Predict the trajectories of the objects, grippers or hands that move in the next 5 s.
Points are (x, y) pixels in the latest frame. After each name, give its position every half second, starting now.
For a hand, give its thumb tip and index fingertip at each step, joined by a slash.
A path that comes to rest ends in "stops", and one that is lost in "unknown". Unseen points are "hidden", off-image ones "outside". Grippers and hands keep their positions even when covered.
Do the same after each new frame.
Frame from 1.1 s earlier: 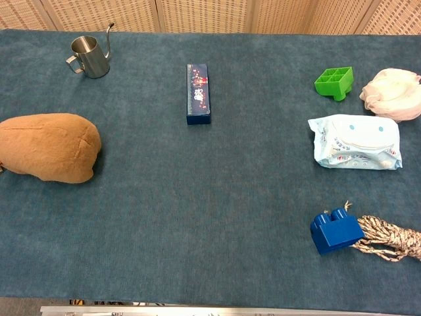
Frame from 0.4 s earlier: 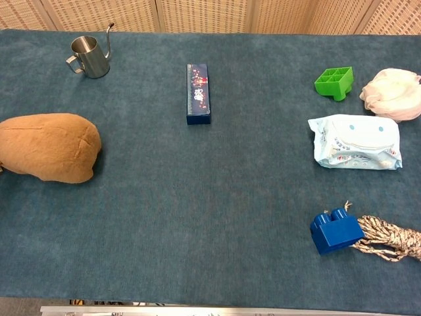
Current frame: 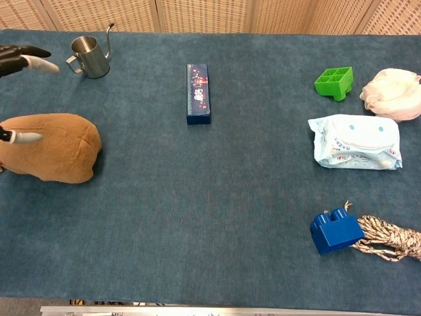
white five-fingered robot hand: (41, 137)/(58, 70) (103, 111)/(120, 82) (114, 149)/(126, 115) (118, 165)/(128, 131) (138, 172)/(150, 134) (125, 168)/(136, 130) (135, 178)/(146, 138) (123, 169)/(133, 130) (128, 178)/(139, 140) (127, 177)/(140, 135) (113, 162)/(127, 114)

